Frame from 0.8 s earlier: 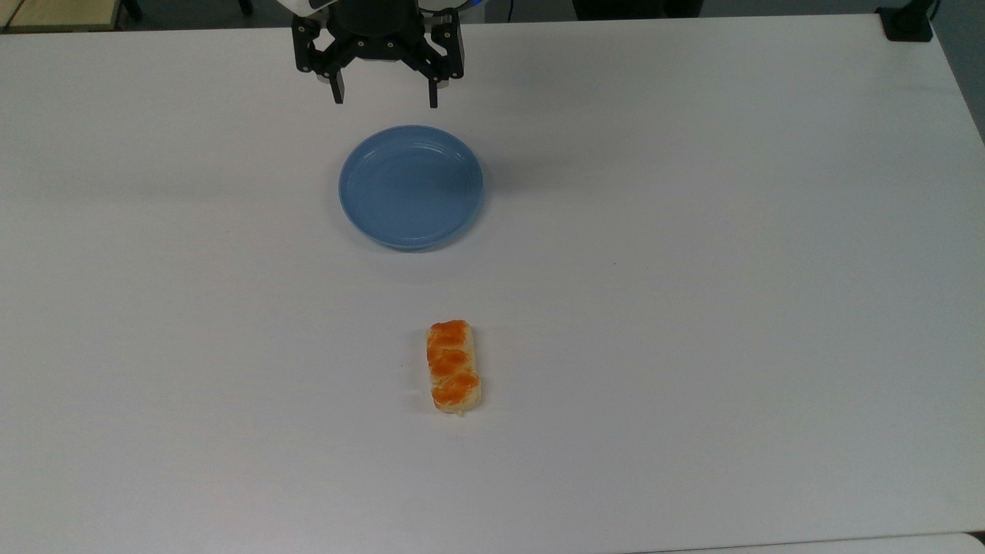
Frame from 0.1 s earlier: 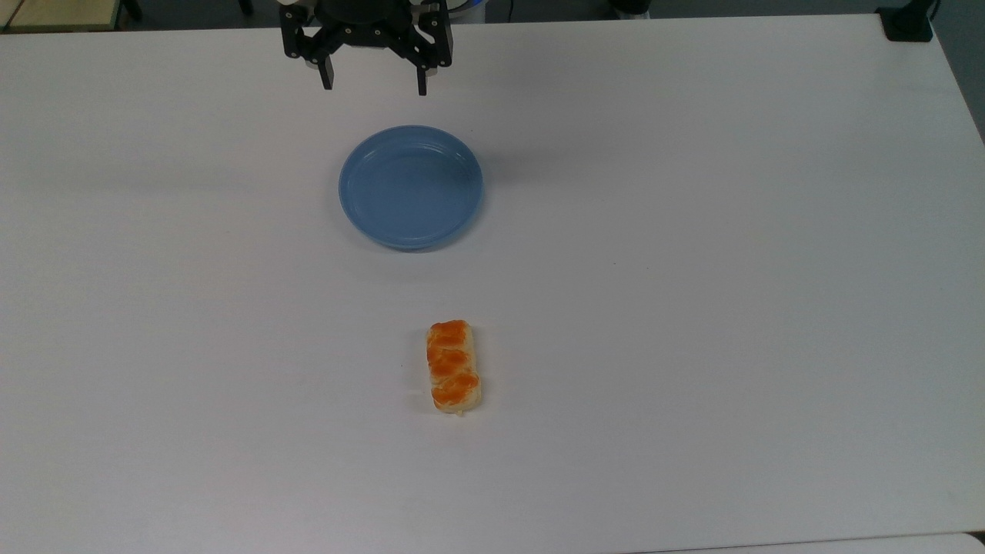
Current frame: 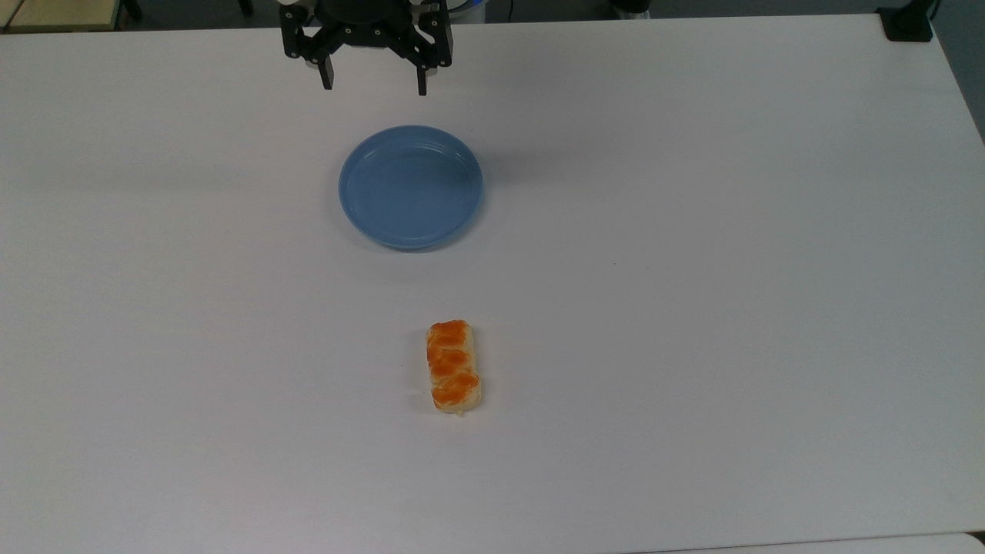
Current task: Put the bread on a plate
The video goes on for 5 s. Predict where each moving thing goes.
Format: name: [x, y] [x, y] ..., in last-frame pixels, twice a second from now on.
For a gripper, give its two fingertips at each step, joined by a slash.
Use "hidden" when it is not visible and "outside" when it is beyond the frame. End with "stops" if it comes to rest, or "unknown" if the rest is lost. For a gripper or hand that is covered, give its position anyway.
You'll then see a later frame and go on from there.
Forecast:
gripper: [333, 83]/[418, 88] [333, 83]/[418, 88] [327, 82]/[411, 88] [327, 83]/[411, 87] [327, 112]/[412, 114] [336, 197]/[418, 199] [364, 251]/[443, 251] [392, 302]/[468, 301] [405, 339]/[479, 338] [415, 357]/[485, 355] [418, 368]/[483, 366]

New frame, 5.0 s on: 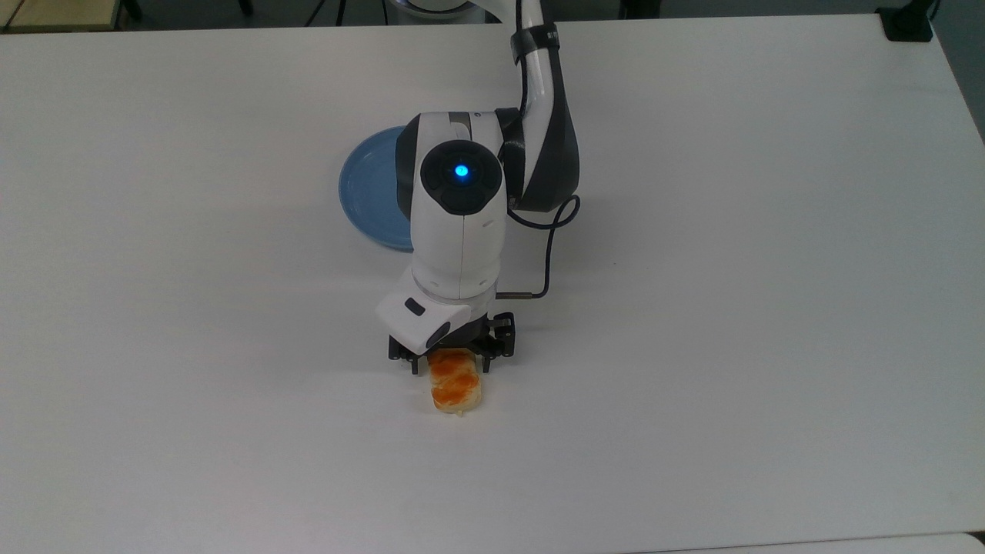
toasted bread roll: [453, 366] [451, 369] [435, 345] [409, 272] [405, 210] [418, 189] [430, 191] stops
gripper: [418, 368]/[483, 367] [435, 375]/[471, 375] [416, 365]/[453, 365] [384, 279]/[425, 279] [380, 202]/[420, 202] [402, 190]/[439, 188] [413, 185]/[448, 183] [421, 203]/[456, 200] [408, 203]/[463, 199] [397, 193]/[463, 189] [385, 143]/[464, 144]

